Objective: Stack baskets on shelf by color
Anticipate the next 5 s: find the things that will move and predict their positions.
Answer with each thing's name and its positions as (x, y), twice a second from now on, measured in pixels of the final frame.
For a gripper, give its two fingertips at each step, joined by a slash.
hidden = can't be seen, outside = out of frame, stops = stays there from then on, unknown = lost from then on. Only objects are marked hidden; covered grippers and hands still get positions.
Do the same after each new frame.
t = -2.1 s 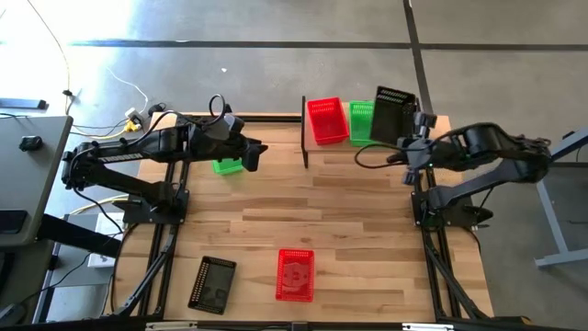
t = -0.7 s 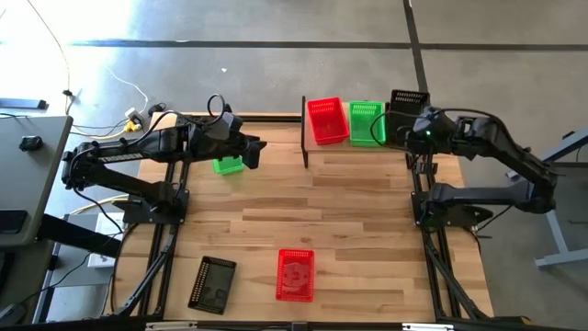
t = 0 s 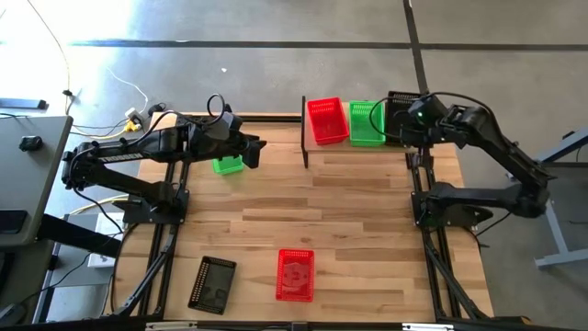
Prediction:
robot's right gripper: (409, 138)/(409, 138) (410, 139)/(410, 139) (410, 141)/(410, 136) (411, 137)/(413, 129) (410, 142)/(411, 134) (408, 138)/(410, 131) (406, 139)/(408, 132) (409, 134)/(411, 127) (403, 140)/(405, 133) (402, 138)/(405, 131) (382, 142)/(384, 136)

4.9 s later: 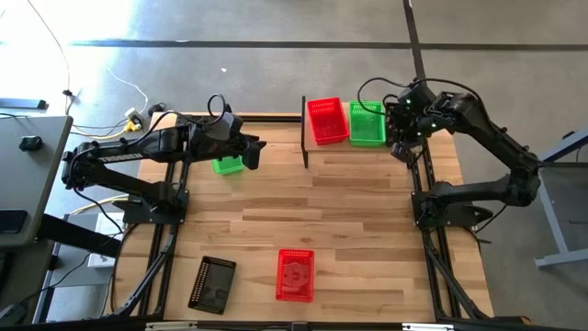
robot's left gripper: (260, 138)/(266, 142) (260, 138)/(266, 143) (260, 137)/(266, 143) (260, 137)/(265, 143) (259, 137)/(265, 144) (259, 137)/(265, 144) (257, 140)/(263, 146) (249, 143)/(255, 151) (236, 146)/(241, 154) (236, 154)/(240, 162) (235, 157)/(240, 164)
robot's right gripper: (389, 142)/(391, 136) (349, 137)/(350, 130) (329, 145)/(330, 137) (321, 142)/(323, 134) (311, 140)/(313, 133) (311, 142)/(313, 135) (308, 140)/(311, 134) (310, 139)/(314, 132) (302, 176)/(305, 169) (295, 223)/(297, 215) (299, 270)/(298, 261)

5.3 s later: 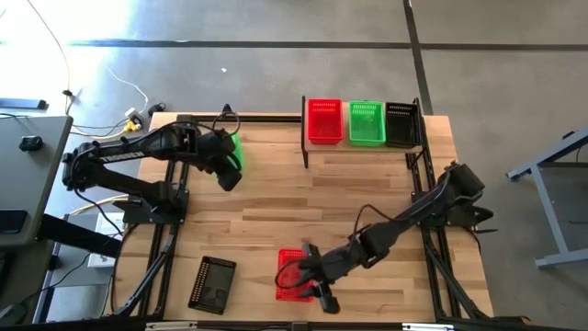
red plastic basket: (295, 275) (295, 275) (298, 273) (301, 270) (293, 265) (293, 250) (302, 203) (311, 156) (320, 115) stops
robot's right gripper: (296, 296)/(294, 287) (297, 306)/(295, 298) (295, 306)/(294, 298) (301, 301)/(300, 293) (300, 295)/(300, 294) (298, 273)/(298, 273) (295, 219)/(295, 219) (302, 160)/(302, 160) (321, 140)/(321, 140) (330, 134)/(330, 134) (330, 136)/(330, 136)

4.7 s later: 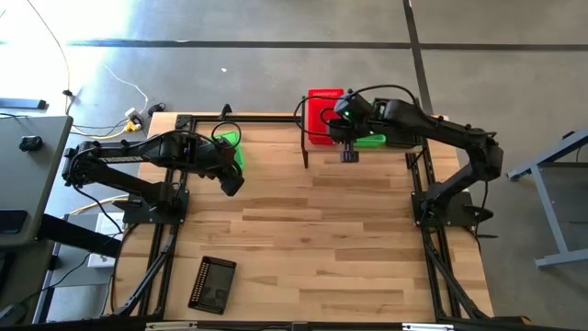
green plastic basket: (226, 154) (226, 154) (226, 154) (226, 154) (226, 154) (226, 154) (226, 154) (226, 154) (233, 155) (241, 159) (249, 168)
robot's left gripper: (230, 168)/(237, 174) (230, 168)/(237, 174) (230, 168)/(237, 174) (230, 168)/(237, 174) (219, 161)/(227, 166) (211, 158)/(220, 159) (208, 156)/(216, 155) (206, 161)/(214, 160) (220, 161)/(221, 161) (227, 158)/(228, 158) (239, 163)/(239, 163)
robot's right gripper: (331, 135)/(331, 135) (329, 137)/(329, 137) (329, 137)/(329, 136) (327, 134)/(329, 126) (325, 123)/(328, 114) (323, 124)/(325, 115) (323, 124)/(324, 116) (323, 125)/(324, 116) (319, 134)/(320, 125) (308, 161)/(308, 153) (297, 192)/(295, 183)

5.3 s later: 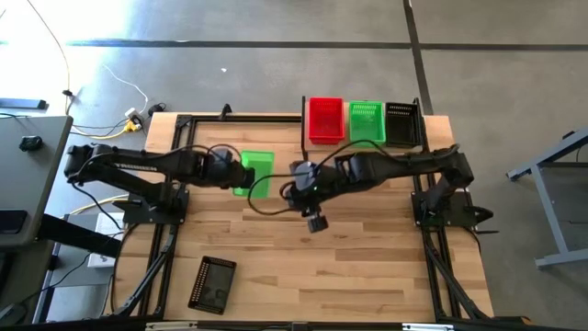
green plastic basket: (254, 174) (257, 189) (262, 191) (268, 191) (272, 187) (274, 186) (278, 189) (282, 186) (296, 157) (331, 111) (364, 95)
robot's left gripper: (241, 178)/(241, 178) (243, 195)/(243, 195) (250, 197)/(250, 197) (256, 196)/(256, 196) (260, 194)/(260, 194) (259, 190)/(263, 190) (257, 177)/(263, 179) (246, 149)/(252, 153) (243, 138)/(248, 144) (243, 135)/(249, 140) (241, 132)/(247, 137)
robot's right gripper: (289, 209)/(287, 200) (274, 224)/(271, 215) (270, 224)/(267, 216) (271, 217)/(269, 209) (276, 213)/(275, 209) (278, 209)/(278, 209) (287, 206)/(287, 206) (287, 202)/(287, 202) (295, 179)/(295, 179) (339, 133)/(339, 133) (374, 120)/(374, 120)

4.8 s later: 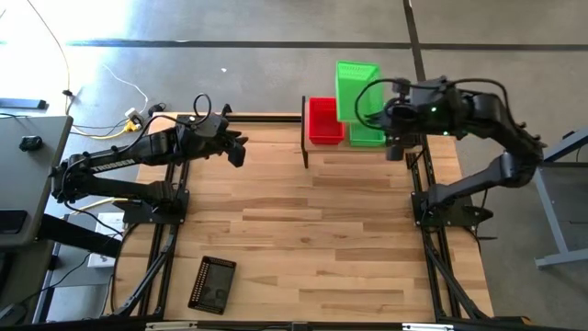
green plastic basket: (358, 92) (372, 98) (372, 109) (368, 113) (367, 115) stops
robot's left gripper: (242, 134)/(248, 138) (241, 132)/(247, 137) (241, 133)/(247, 137) (241, 133)/(247, 137) (241, 133)/(247, 137) (240, 135)/(246, 139) (241, 149)/(246, 153) (226, 178)/(230, 181) (212, 202)/(216, 206) (203, 225)/(208, 228) (193, 247)/(198, 250)
robot's right gripper: (365, 120)/(365, 120) (378, 123)/(378, 123) (375, 130)/(375, 130) (372, 132)/(372, 132) (371, 132)/(371, 132) (373, 131)/(373, 125) (373, 125)/(376, 118) (361, 136)/(364, 130) (340, 152)/(344, 145) (332, 170)/(334, 163) (334, 173)/(335, 165)

